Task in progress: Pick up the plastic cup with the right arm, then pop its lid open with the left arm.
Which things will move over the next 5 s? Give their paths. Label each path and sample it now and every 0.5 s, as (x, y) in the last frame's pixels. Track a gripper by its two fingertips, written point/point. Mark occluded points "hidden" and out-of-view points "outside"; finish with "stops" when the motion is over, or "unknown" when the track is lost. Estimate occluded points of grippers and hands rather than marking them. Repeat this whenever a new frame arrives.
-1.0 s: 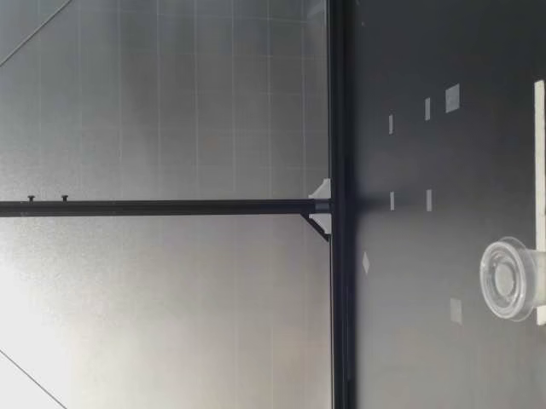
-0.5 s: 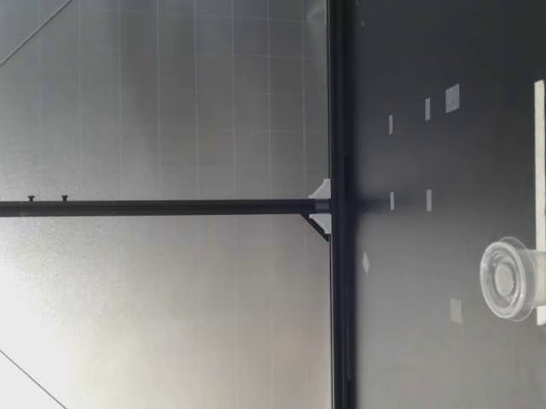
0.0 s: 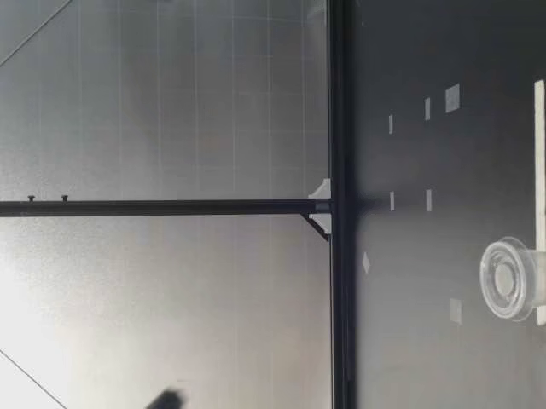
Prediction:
clear plastic cup: (517, 279) (517, 279) (517, 279) (517, 279) (517, 279) (518, 281) (521, 284) (522, 287) (498, 260) (228, 196) (183, 209)
clear plastic lid: (504, 279) (504, 279) (504, 279) (504, 279) (504, 279) (508, 286) (516, 301) (519, 306) (491, 278) (207, 206) (161, 215)
right gripper: outside (285, 87)/(278, 90) (418, 167)/(400, 165) (522, 226)/(492, 217) (544, 250)/(516, 237) (544, 268)/(521, 251) (544, 283)/(526, 264) (544, 288)/(530, 271) (531, 257)/(513, 247) (256, 205)/(257, 200) (214, 222)/(211, 217)
left gripper: (177, 395)/(170, 391) (345, 343)/(334, 337) (418, 331)/(408, 325) (476, 322)/(465, 315) (489, 317)/(479, 309) (503, 315)/(493, 308) (520, 315)/(509, 308) (524, 316)/(512, 310) (385, 311)/(375, 307) (172, 341)/(237, 320) (125, 278)/(229, 258)

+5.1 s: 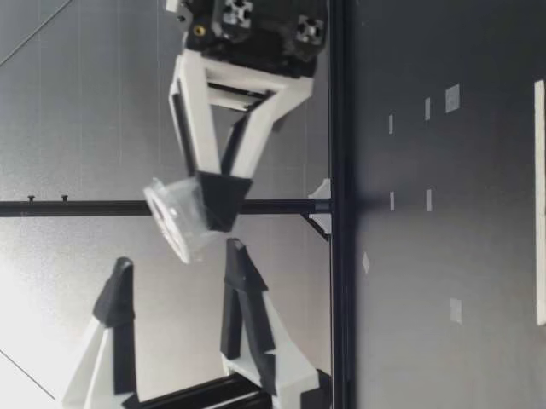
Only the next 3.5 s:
clear plastic cup: (189, 216) (252, 210) (261, 193) (186, 184) (183, 179) (180, 175) stops
clear plastic lid: (167, 222) (215, 184) (311, 131) (402, 139) stops
right gripper: (220, 229)/(215, 224) (289, 227)/(278, 223) (296, 217)/(290, 215) (214, 210)/(221, 210) (211, 205)/(220, 207) (207, 200)/(218, 204) stops
left gripper: (125, 260)/(234, 241) (105, 269)/(216, 247) (129, 283)/(210, 257) (214, 290)/(243, 267) (225, 288)/(244, 265) (237, 286)/(244, 263) (243, 285)/(246, 262) (244, 285)/(247, 262)

